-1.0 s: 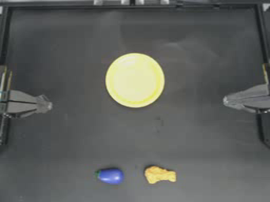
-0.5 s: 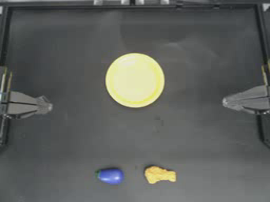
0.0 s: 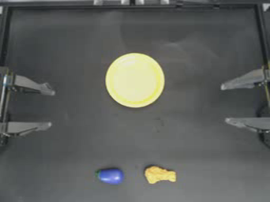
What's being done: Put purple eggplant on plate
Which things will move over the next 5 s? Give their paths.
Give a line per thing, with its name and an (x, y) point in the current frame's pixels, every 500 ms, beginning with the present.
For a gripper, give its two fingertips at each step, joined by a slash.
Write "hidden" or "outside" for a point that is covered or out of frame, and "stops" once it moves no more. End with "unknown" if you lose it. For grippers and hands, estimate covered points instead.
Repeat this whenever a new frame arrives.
purple eggplant: (110, 176) (110, 176) (110, 176) (110, 176) (110, 176) (110, 176) (110, 176) (112, 167) (120, 121) (127, 84) (130, 71)
robot's left gripper: (52, 92)/(45, 130) (75, 102)/(69, 138) (97, 133)/(89, 167) (112, 154)/(105, 186) (118, 167)/(112, 198) (120, 173)/outside (122, 175)/(118, 199) (126, 164)/(122, 188) (132, 107)/(129, 131) (138, 69)/(138, 91) (142, 68)/(142, 88)

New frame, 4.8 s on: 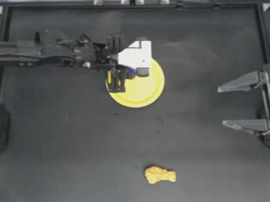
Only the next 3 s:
purple eggplant: (130, 68) (131, 75) (132, 76) (133, 78) stops
robot's left gripper: (140, 65)/(140, 86) (144, 74)/(144, 94) (144, 77)/(143, 97) (144, 73)/(143, 98) (143, 64)/(142, 90) (147, 58)/(146, 87) (143, 80)/(139, 113)

